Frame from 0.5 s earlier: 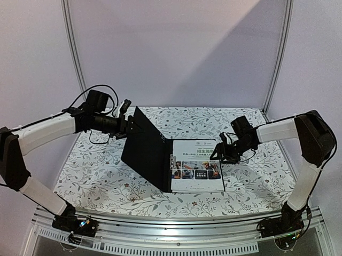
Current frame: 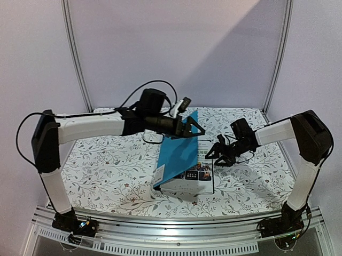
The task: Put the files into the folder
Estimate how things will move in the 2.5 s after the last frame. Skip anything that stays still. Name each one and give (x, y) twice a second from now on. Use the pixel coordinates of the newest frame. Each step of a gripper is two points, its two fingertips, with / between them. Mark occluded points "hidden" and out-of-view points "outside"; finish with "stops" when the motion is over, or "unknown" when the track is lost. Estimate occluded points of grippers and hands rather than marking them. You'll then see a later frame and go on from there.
blue folder with black interior: (183, 159) (185, 163) (183, 165) (177, 164) stops
robot's left gripper: (192, 134)/(204, 133) (176, 124)/(191, 125) (147, 161)/(164, 165) (143, 166)/(160, 169) (140, 129)/(160, 131) (117, 122)/(137, 121)
robot's right gripper: (206, 157)/(215, 164) (220, 149)/(230, 154) (207, 160)/(218, 163) (193, 159)/(204, 161) (206, 150)/(219, 147) (228, 125)/(246, 124)

